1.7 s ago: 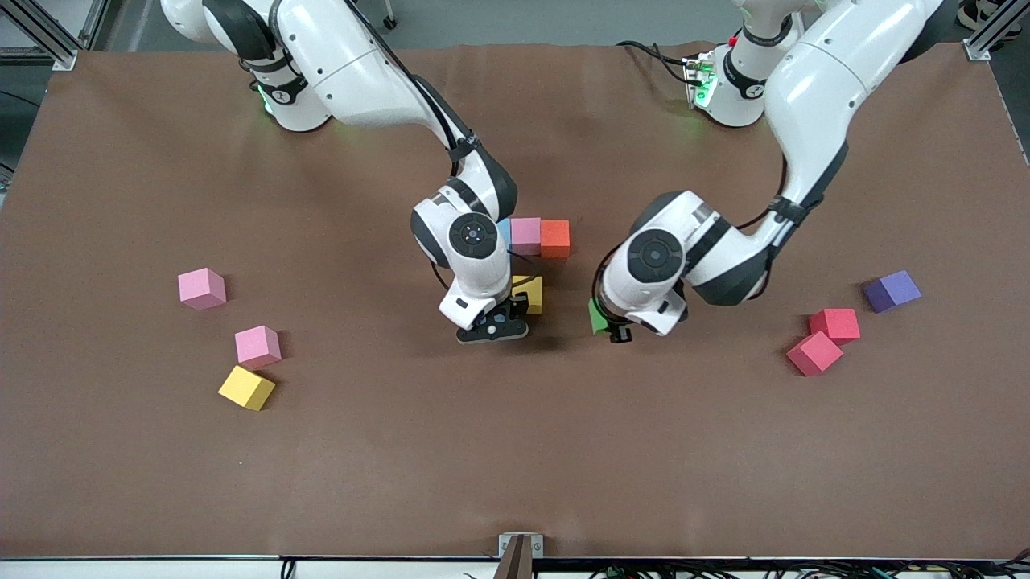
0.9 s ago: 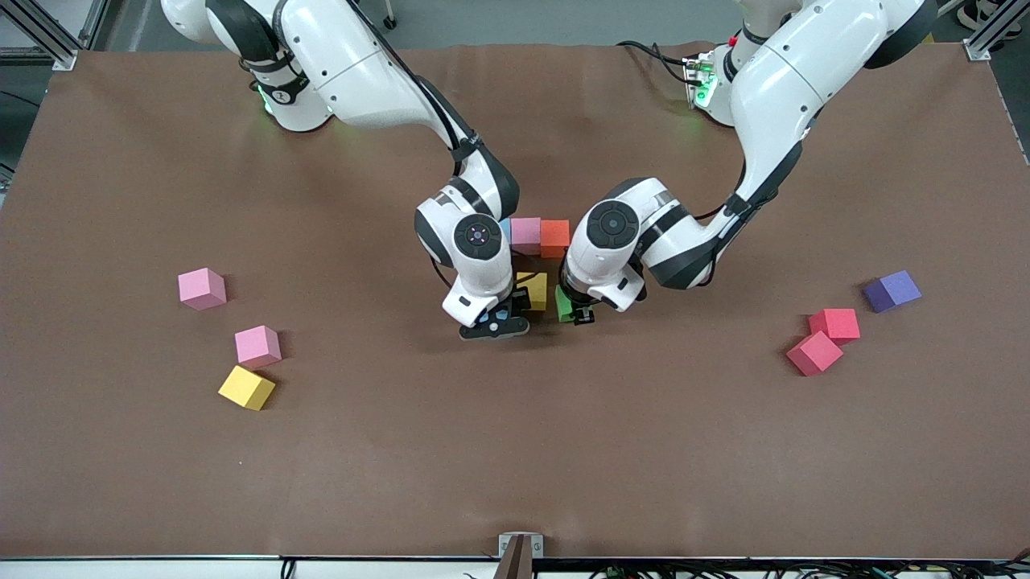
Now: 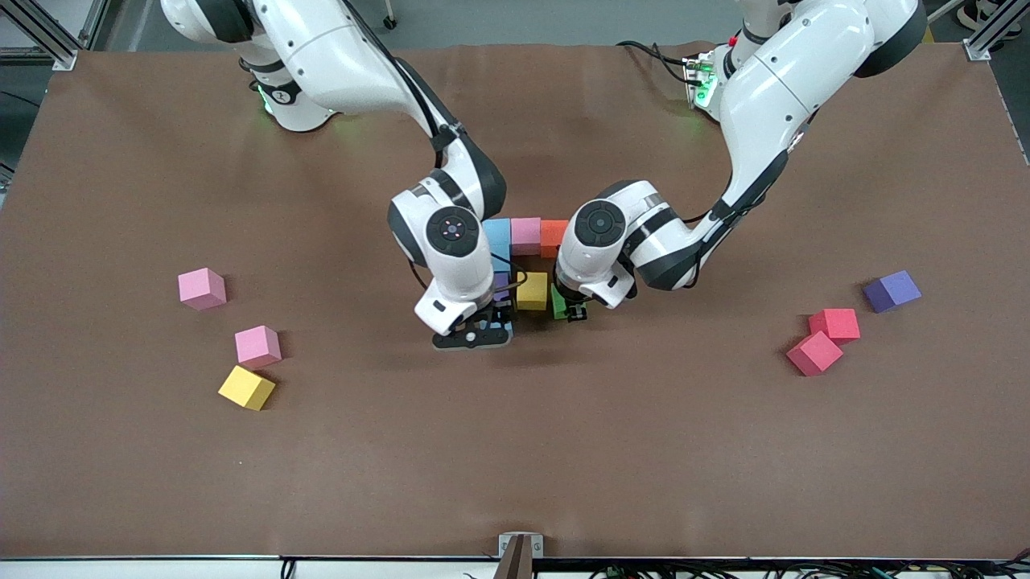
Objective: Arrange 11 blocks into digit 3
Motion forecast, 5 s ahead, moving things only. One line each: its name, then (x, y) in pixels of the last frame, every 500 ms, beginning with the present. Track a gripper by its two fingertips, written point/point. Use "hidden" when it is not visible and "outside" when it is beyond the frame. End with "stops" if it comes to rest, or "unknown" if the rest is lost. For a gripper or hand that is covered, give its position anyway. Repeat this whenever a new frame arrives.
pink block: (257, 346) (257, 346) (257, 346) (257, 346) (257, 346) (257, 346) (257, 346) (258, 346) (260, 343) (273, 334) (315, 334)
robot's left gripper: (569, 312)/(565, 287) (566, 303)/(563, 278) (565, 299)/(561, 275) (563, 300)/(559, 276) (559, 301)/(555, 276) (560, 302)/(556, 277) (560, 304)/(556, 279) (558, 307)/(554, 282) (557, 315)/(552, 276) (575, 321)/(573, 279) (645, 343)/(651, 296)
robot's right gripper: (456, 329)/(501, 326) (368, 349)/(417, 343) (297, 370)/(345, 357) (227, 385)/(275, 369) (217, 364)/(260, 345) (227, 349)/(268, 330) (231, 350)/(271, 332) (238, 351)/(267, 338) (244, 349)/(263, 340) (244, 332)/(264, 322) (292, 330)/(314, 322)

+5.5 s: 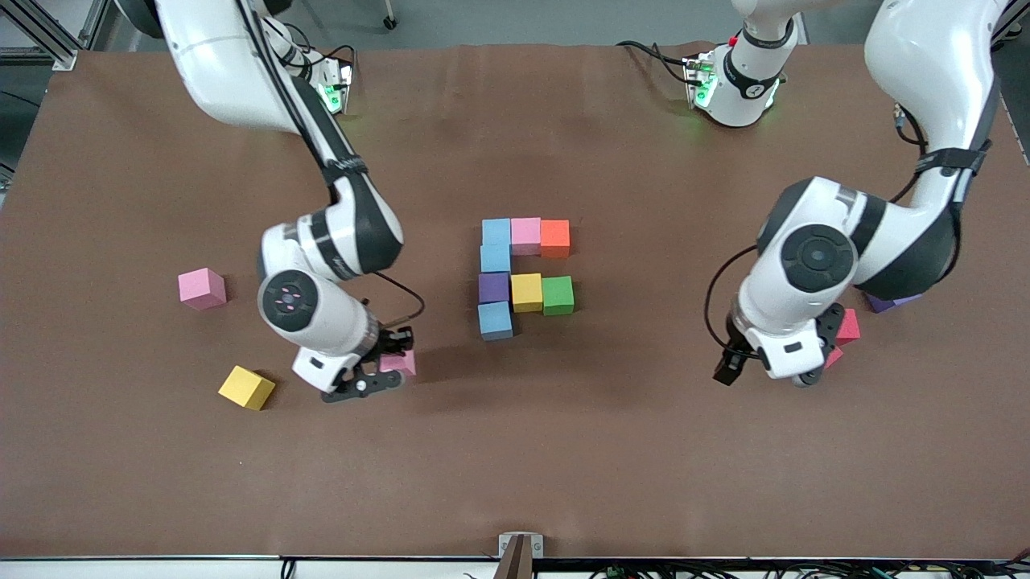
pink block: (396, 362) (443, 370) (480, 370) (493, 359) (496, 352) stops
red block: (814, 354) (814, 354) (814, 354) (814, 354) (814, 354) (814, 354) (814, 354) (814, 354) (803, 361) (759, 371) (710, 379)
robot's left gripper: (723, 371)/(743, 326) (803, 380)/(838, 346) (829, 383)/(868, 359) (825, 387)/(864, 368) (810, 383)/(847, 363) (817, 377)/(851, 356) (811, 374)/(842, 353) (807, 369)/(832, 350) (801, 375)/(819, 358) (761, 396)/(773, 372) (714, 401)/(722, 374)
robot's right gripper: (380, 357)/(402, 352) (443, 378)/(464, 374) (469, 369)/(490, 366) (480, 360)/(501, 358) (485, 350)/(505, 347) (485, 348)/(505, 345) (483, 348)/(507, 345) (465, 349)/(511, 344) (397, 325)/(450, 323) (247, 298)/(302, 297) (135, 276)/(189, 275)

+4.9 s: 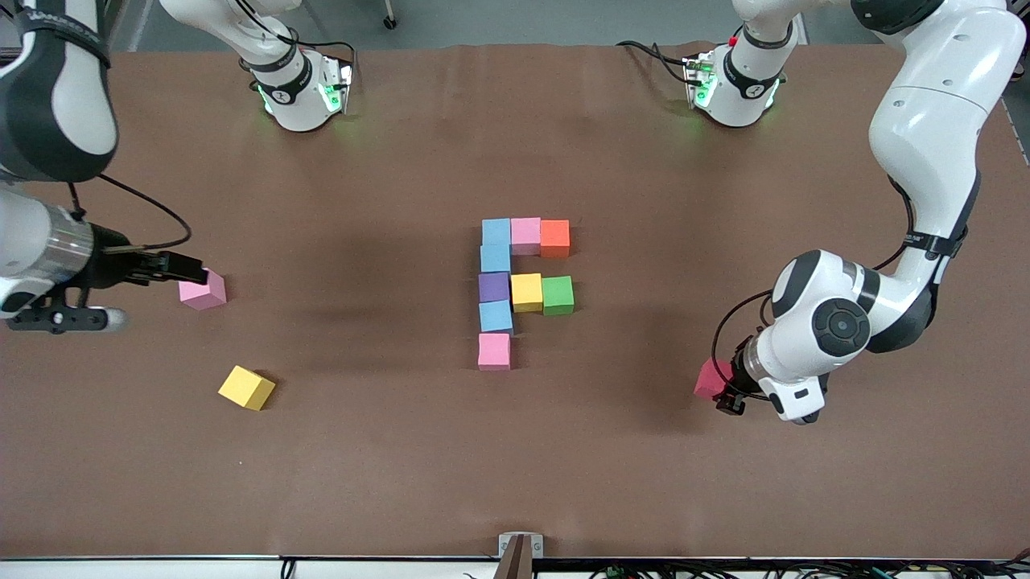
red block: (716, 380) (690, 378) (673, 378) (657, 379) (639, 380) (619, 377) (590, 373) (555, 369) (544, 363) (539, 360) (534, 358)
robot's left gripper: (720, 400)/(729, 373) (694, 400)/(701, 372) (680, 398)/(685, 370) (664, 400)/(668, 371) (648, 403)/(652, 374) (630, 398)/(635, 369) (595, 387)/(596, 359) (563, 387)/(562, 359) (550, 378)/(550, 351) (547, 376)/(547, 349) (539, 374)/(539, 347)
robot's right gripper: (155, 280)/(209, 279) (94, 263)/(153, 262) (57, 255)/(117, 252) (50, 245)/(114, 240) (54, 234)/(118, 232) (55, 240)/(120, 237) (57, 238)/(122, 235) (22, 224)/(92, 221) (10, 214)/(81, 212) (21, 207)/(91, 204) (23, 206)/(93, 203)

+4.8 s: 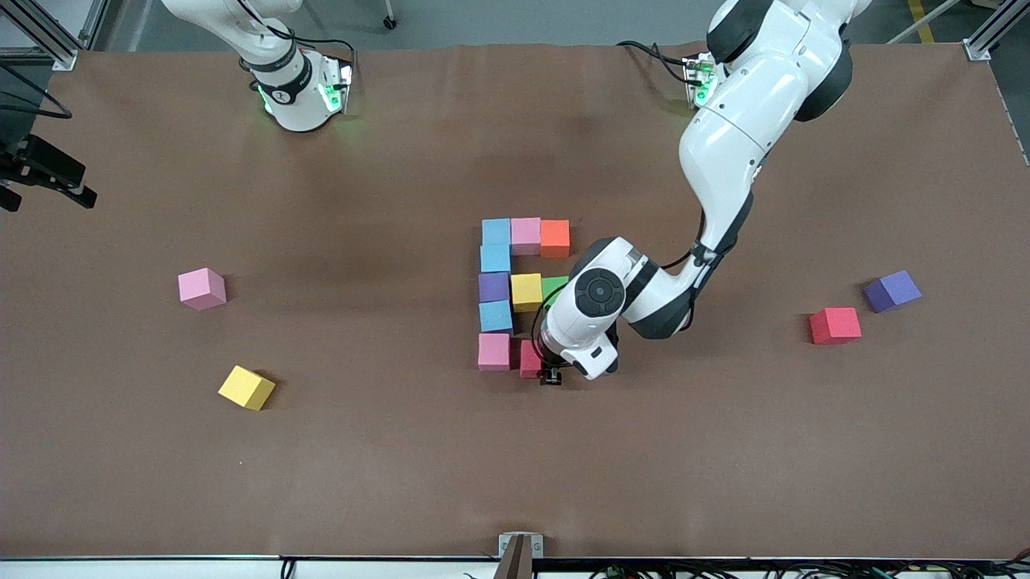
robot's left gripper: (541, 375)/(541, 348) (536, 374)/(536, 347) (534, 372)/(534, 346) (532, 372)/(533, 346) (534, 380)/(535, 345) (539, 385)/(539, 341) (593, 384)/(600, 334) (705, 381)/(731, 338) (799, 350)/(839, 320) (831, 335)/(872, 315) (835, 335)/(875, 324)

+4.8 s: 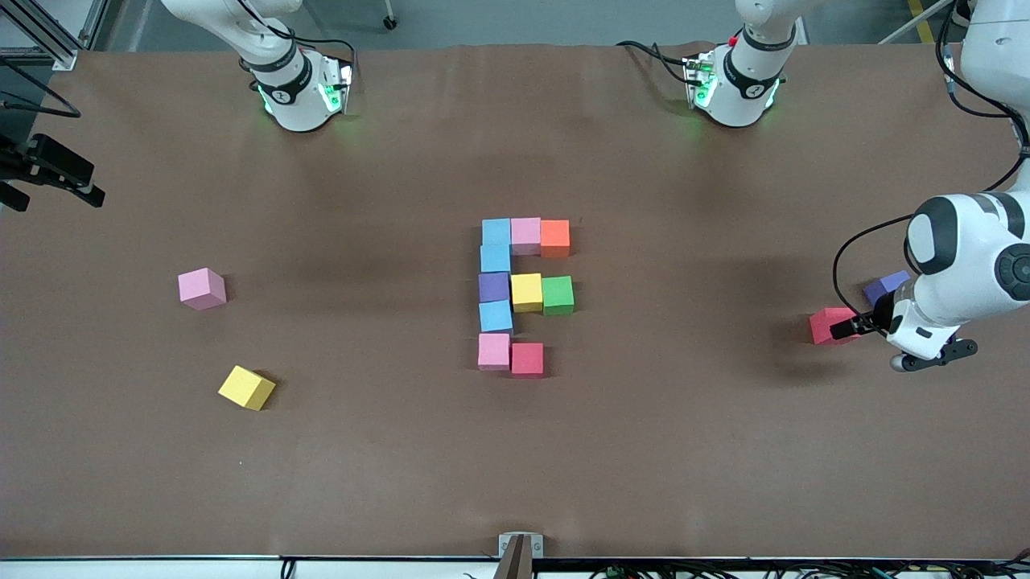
red block: (834, 325) (834, 325) (834, 325) (801, 340) (737, 367) (615, 367) (586, 367) (564, 366) (561, 363) stops
robot's left gripper: (836, 334)/(877, 322) (829, 336)/(869, 325) (820, 333)/(859, 326) (815, 343)/(840, 336) (733, 381)/(751, 362) (617, 383)/(622, 356) (575, 388)/(574, 361) (567, 381)/(565, 354) (563, 378)/(562, 351) stops

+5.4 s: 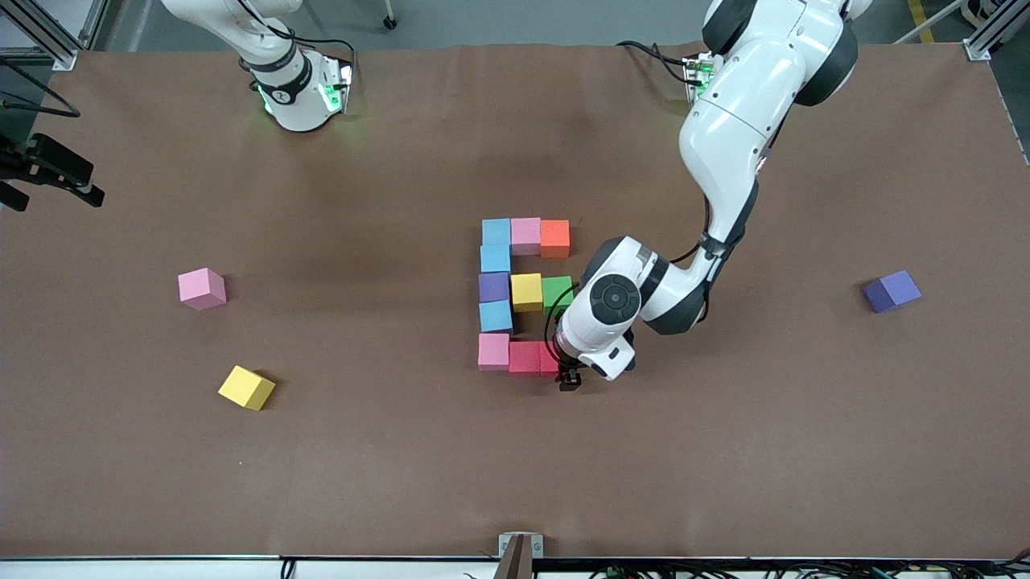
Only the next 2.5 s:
robot's left gripper: (559, 378)/(556, 343) (601, 389)/(595, 339) (705, 347)/(734, 300) (840, 271)/(898, 244) (869, 195)/(938, 183) (851, 168)/(919, 160)

